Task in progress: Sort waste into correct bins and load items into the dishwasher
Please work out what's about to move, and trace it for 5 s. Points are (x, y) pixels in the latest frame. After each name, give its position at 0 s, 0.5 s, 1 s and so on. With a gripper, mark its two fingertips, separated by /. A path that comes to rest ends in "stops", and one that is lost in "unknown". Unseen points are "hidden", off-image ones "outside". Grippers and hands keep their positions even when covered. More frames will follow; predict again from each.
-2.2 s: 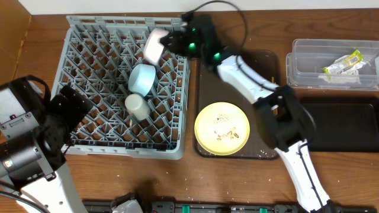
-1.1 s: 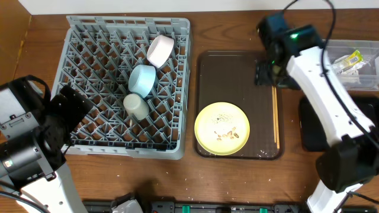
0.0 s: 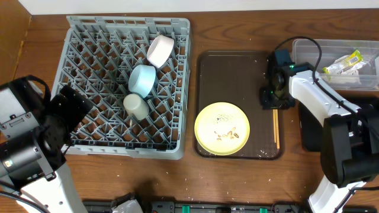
wooden chopstick: (274, 110) (274, 110) (269, 111) (223, 88) (177, 66) (177, 76) (177, 83) stops
wooden chopstick: (277, 115) (277, 115) (277, 115) (277, 115) (277, 115) (277, 115) (277, 115) (277, 115) (277, 115) (271, 117) (256, 77)
right gripper: (267, 104)/(278, 104) (268, 108)/(276, 108) (268, 109)/(272, 109) (222, 88)/(226, 89) (176, 67)/(179, 69) (195, 72)/(205, 73) (227, 77)/(244, 79) (257, 105)/(280, 105) (259, 111)/(281, 111) (268, 114)/(273, 114) (254, 76)/(259, 77)

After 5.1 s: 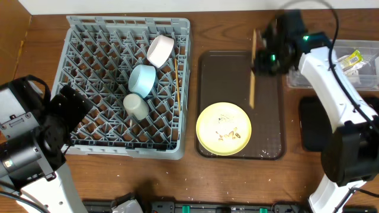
wooden chopstick: (253, 69) (178, 57) (176, 83) (174, 86) stops
yellow plate: (224, 128) (224, 128) (224, 128) (224, 128) (224, 128) (224, 128) (224, 128) (225, 128) (228, 128) (239, 128) (246, 128)
rice and nut scraps: (227, 128) (227, 128) (227, 128) (227, 128) (227, 128) (227, 128) (227, 128) (227, 128) (231, 128) (242, 127) (248, 127)
right gripper: (252, 69)/(256, 69) (176, 60)/(180, 62) (169, 69)/(180, 72) (219, 58)/(233, 62) (284, 65)/(312, 81) (284, 91)/(303, 95) (251, 117)/(258, 118) (250, 120)/(257, 121) (250, 122)/(257, 123) (261, 112)/(270, 113) (243, 107)/(254, 108)

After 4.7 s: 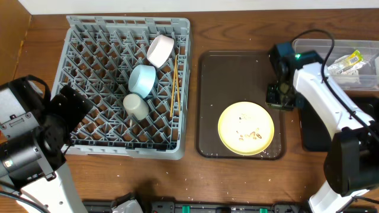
yellow plate: (246, 128) (246, 128) (246, 128) (246, 128) (245, 128) (245, 127) (251, 122) (262, 115) (292, 106) (331, 100) (344, 101)
rice and nut scraps: (248, 127) (248, 127) (248, 127) (248, 127) (248, 127) (248, 126) (253, 121) (265, 115) (293, 108) (332, 107) (348, 114)
right gripper: (269, 104)/(278, 106) (218, 115)/(232, 114) (206, 130)/(224, 127) (207, 134)/(225, 129) (212, 135)/(224, 132) (218, 136)/(223, 133) (222, 130)/(227, 127) (232, 120)/(236, 117) (262, 98)/(267, 95) (312, 82)/(317, 79) (338, 81)/(342, 78)

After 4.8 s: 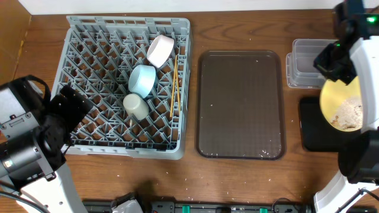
yellow plate: (347, 101) (341, 101) (337, 103) (335, 106) (333, 105) (334, 107) (333, 104) (339, 105) (338, 103) (333, 95) (266, 50)
rice and nut scraps: (350, 113) (344, 116) (340, 119) (337, 124) (338, 125) (338, 126) stops
right gripper: (340, 80)/(345, 78) (334, 81)/(339, 78) (330, 81)/(335, 80) (327, 82)/(332, 83) (327, 79)/(332, 82) (330, 82)/(334, 84) (338, 84)/(342, 86) (349, 85)/(352, 87) (349, 83)/(352, 86) (343, 78)/(346, 80) (269, 44)/(272, 47)

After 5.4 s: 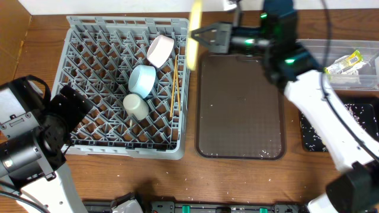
yellow plate: (194, 34) (172, 54) (171, 61) (170, 67) (170, 73) stops
right gripper: (191, 33)/(194, 36) (166, 50)/(169, 52) (226, 59)/(229, 64) (287, 67)/(289, 76) (324, 77)/(326, 88) (279, 96)/(281, 102) (263, 100)/(265, 104) (260, 97)/(262, 101) (256, 94)/(257, 98) (255, 96)/(257, 102) (258, 113)/(262, 124)

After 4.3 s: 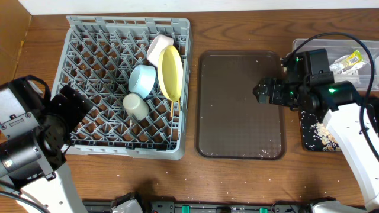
right gripper: (253, 89)/(255, 93) (256, 106)/(260, 115) (259, 123)/(264, 137) (262, 132)/(271, 146) (264, 129)/(282, 134) (266, 127)/(292, 122) (271, 126)/(303, 117) (279, 126)/(315, 117) (290, 124)/(327, 118) (299, 122)/(337, 120) (299, 122)/(337, 120)

